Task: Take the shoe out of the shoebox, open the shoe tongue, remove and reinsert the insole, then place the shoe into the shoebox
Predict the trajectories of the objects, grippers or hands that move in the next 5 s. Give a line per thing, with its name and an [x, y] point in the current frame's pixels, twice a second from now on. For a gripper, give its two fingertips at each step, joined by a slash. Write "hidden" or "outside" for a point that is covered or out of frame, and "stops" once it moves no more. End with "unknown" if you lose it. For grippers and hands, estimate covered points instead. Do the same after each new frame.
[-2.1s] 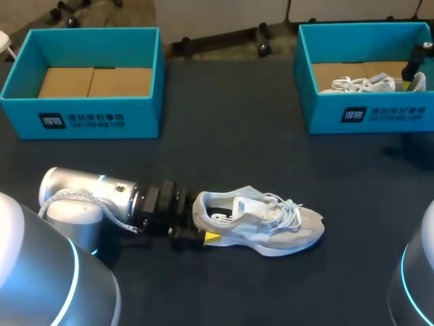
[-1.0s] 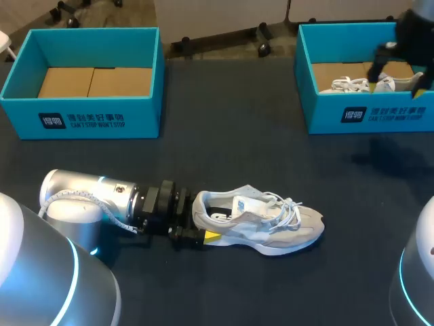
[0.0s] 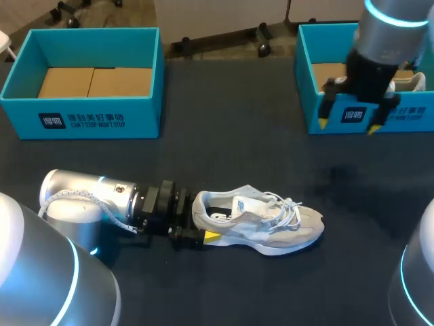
robot's right gripper: [322, 128]/[362, 133] [265, 171]/[305, 175] [250, 179]/[290, 185] [240, 184]/[281, 188] [229, 201]/[268, 201] [219, 205]/[257, 201] [225, 215]/[261, 205] [246, 216]/[279, 203] [250, 213]/[285, 200] [265, 210]/[285, 206] [264, 205]/[282, 205]

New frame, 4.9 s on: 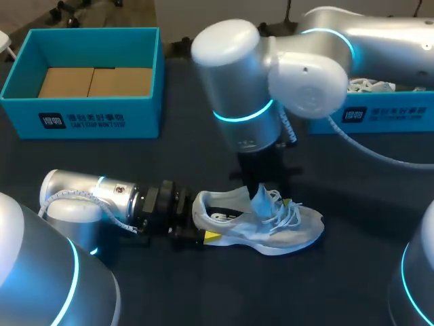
robot's right gripper: [265, 206]/[283, 205] [276, 203]/[278, 204] [291, 204]/[293, 204] [307, 210]/[308, 210] [308, 210]/[317, 213] [312, 196]/[327, 203] [299, 176]/[300, 176] [257, 176]/[257, 176] [236, 178]/[236, 178] [229, 186]/[229, 186] [222, 200]/[222, 200]

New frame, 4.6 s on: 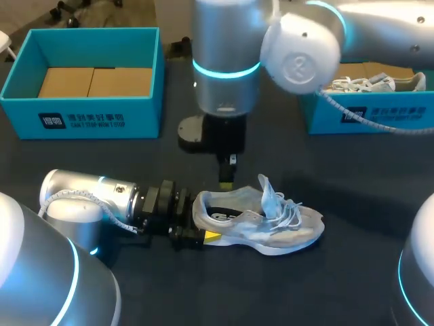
robot's right gripper: [226, 188]/[226, 188] [222, 201]/[222, 201] [228, 207]/[228, 207] [240, 210]/[240, 210] [252, 211]/[252, 209] [253, 223]/[253, 207] [253, 230]/[254, 216] [251, 229]/[252, 228] [251, 231]/[251, 230] [258, 224]/[258, 223] [259, 212]/[259, 212]

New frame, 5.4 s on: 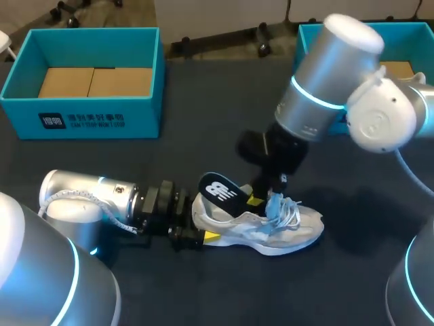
robot's right gripper: [252, 204]/[252, 204] [241, 205]/[239, 195] [245, 190]/[243, 179] [238, 184]/[235, 178] [228, 185]/[228, 185] [227, 184]/[225, 179] [222, 190]/[221, 185] [220, 191]/[220, 187] [219, 198]/[219, 198] [221, 189]/[221, 189] [232, 173]/[231, 171]

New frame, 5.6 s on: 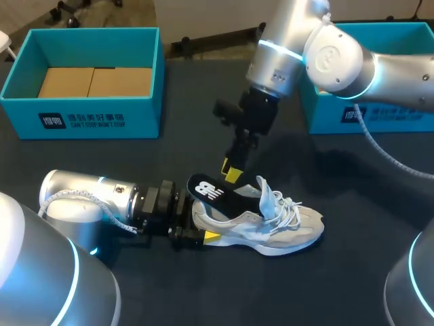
black insole with white logo: [243, 210] [243, 210] [243, 210] [242, 208] [239, 204] [233, 192] [226, 175] [219, 158] [223, 143] [235, 129] [256, 128]
robot's right gripper: [230, 182]/[226, 176] [225, 197]/[222, 192] [221, 201]/[219, 198] [219, 205]/[218, 205] [213, 195]/[213, 194] [196, 185]/[195, 184] [189, 154]/[188, 154] [196, 154]/[196, 153] [205, 111]/[205, 111] [217, 108]/[217, 107] [254, 96]/[254, 96]

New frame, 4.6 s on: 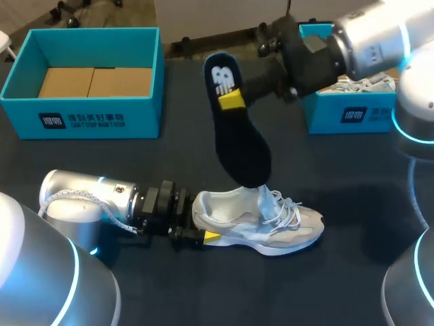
black insole with white logo: [237, 126] [261, 128] [276, 117] [285, 109] [294, 110] [303, 112] [309, 114] stops
robot's left gripper: [224, 209]/[220, 235] [224, 209]/[220, 235] [224, 209]/[220, 235] [224, 209]/[220, 235] [224, 209]/[220, 235] [224, 209]/[220, 235] [223, 208]/[219, 237] [215, 205]/[211, 235] [201, 205]/[198, 234] [190, 205]/[184, 234] [189, 202]/[181, 229]
robot's right gripper: [222, 102]/[222, 101] [258, 98]/[258, 97] [268, 79]/[267, 78] [282, 76]/[281, 75] [291, 68]/[291, 68] [305, 72]/[305, 72] [306, 74]/[306, 74] stops

